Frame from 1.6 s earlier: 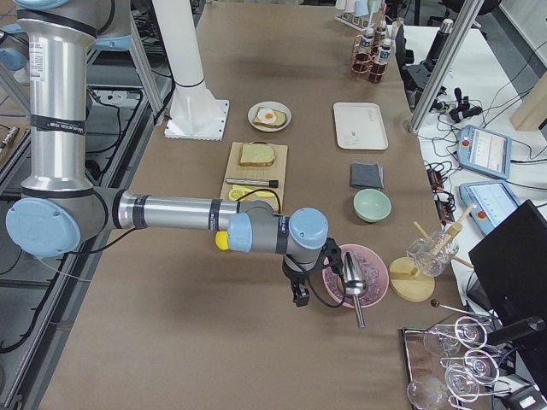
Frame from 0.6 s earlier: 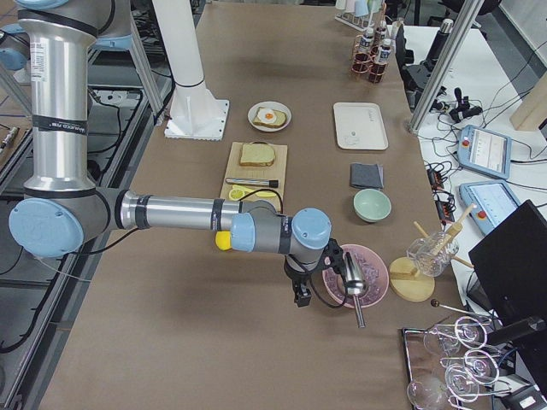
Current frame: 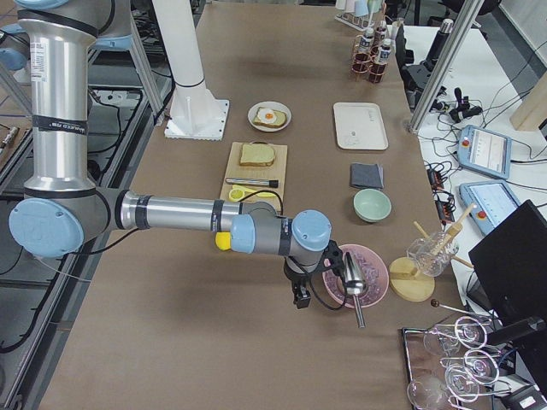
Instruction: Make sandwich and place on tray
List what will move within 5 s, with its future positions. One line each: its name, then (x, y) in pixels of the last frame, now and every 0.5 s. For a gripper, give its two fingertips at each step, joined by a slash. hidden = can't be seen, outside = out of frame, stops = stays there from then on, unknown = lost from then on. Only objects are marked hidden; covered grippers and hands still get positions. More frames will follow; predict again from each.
robot's left gripper: outside outside outside outside outside outside (328, 4)/(324, 9) (322, 37)/(320, 40) (300, 67)/(298, 70) (288, 80)/(286, 85) (289, 81)/(286, 85)
robot's right gripper: (289, 273)/(297, 302) (291, 271)/(299, 300) (295, 267)/(303, 296) (295, 259)/(300, 289) (293, 260)/(298, 289) (301, 247)/(310, 276) (316, 219)/(326, 246) (313, 188)/(319, 213) (296, 163)/(299, 184) (281, 151)/(280, 170) (268, 148)/(266, 165)

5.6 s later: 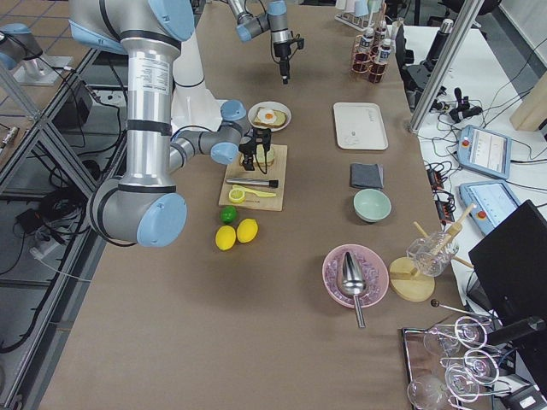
plain bread slice: (257, 155) (257, 155) (257, 155) (257, 155) (259, 154) (266, 137) (270, 120) (271, 109) stops
robot's right gripper: (255, 156)/(253, 171) (252, 160)/(251, 170) (249, 159)/(247, 169) (247, 160)/(246, 166) (248, 161)/(248, 162) (254, 143)/(254, 145) (262, 125)/(261, 126) (261, 112)/(260, 113) (259, 109)/(259, 110) (260, 112)/(259, 113) (260, 115)/(260, 116)

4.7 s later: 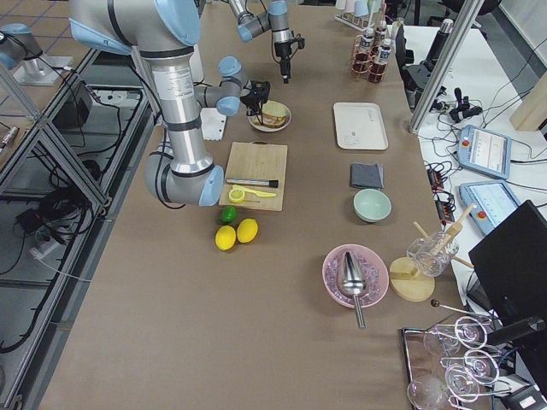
robot's left gripper: (290, 80)/(288, 85) (290, 80)/(287, 85) (290, 80)/(287, 85) (289, 81)/(287, 86) (289, 82)/(286, 87) (289, 82)/(286, 87) (287, 83)/(285, 88) (279, 92)/(277, 97) (274, 97)/(273, 100) (271, 100)/(270, 102) (272, 104)/(271, 107)
robot's right gripper: (260, 114)/(260, 115) (261, 114)/(260, 115) (263, 106)/(262, 114) (279, 103)/(275, 121) (302, 128)/(301, 145) (309, 183)/(317, 204) (283, 256)/(292, 285) (273, 275)/(279, 307) stops

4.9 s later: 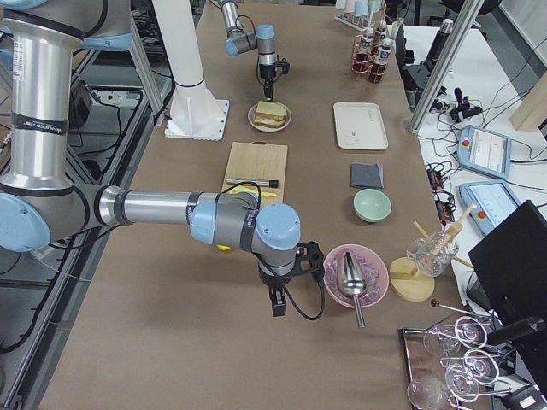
plain bread slice: (271, 109) (273, 108) (274, 107) (301, 102) (334, 100) (362, 105) (365, 115) (367, 120) stops
round white plate: (269, 116) (271, 115) (273, 114) (300, 109) (332, 107) (360, 111) (363, 122) (365, 127) stops
bread slice with fried egg: (269, 118) (271, 117) (273, 115) (300, 110) (332, 109) (360, 113) (363, 124) (365, 129) stops
robot's left gripper: (272, 103)/(271, 106) (272, 105)/(271, 107) (277, 103)/(277, 103) (299, 95)/(299, 95) (334, 93)/(334, 93) (361, 96)/(361, 97) (363, 106)/(363, 106) (363, 104)/(365, 109) (354, 84)/(357, 90) (324, 48)/(325, 54) (311, 13)/(308, 20)

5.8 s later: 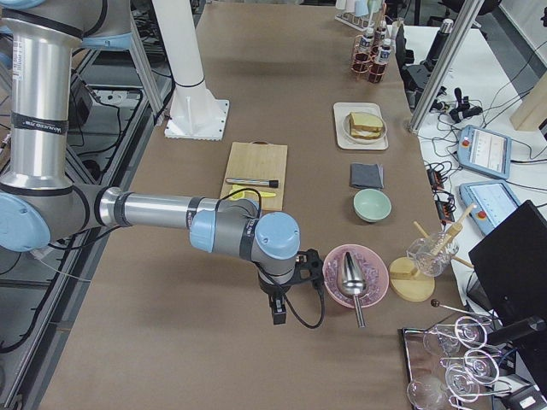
robot's right gripper: (272, 284)/(277, 317) (270, 296)/(275, 329) (272, 287)/(276, 320) (271, 285)/(274, 317) (271, 282)/(274, 315) (271, 279)/(275, 311) stops

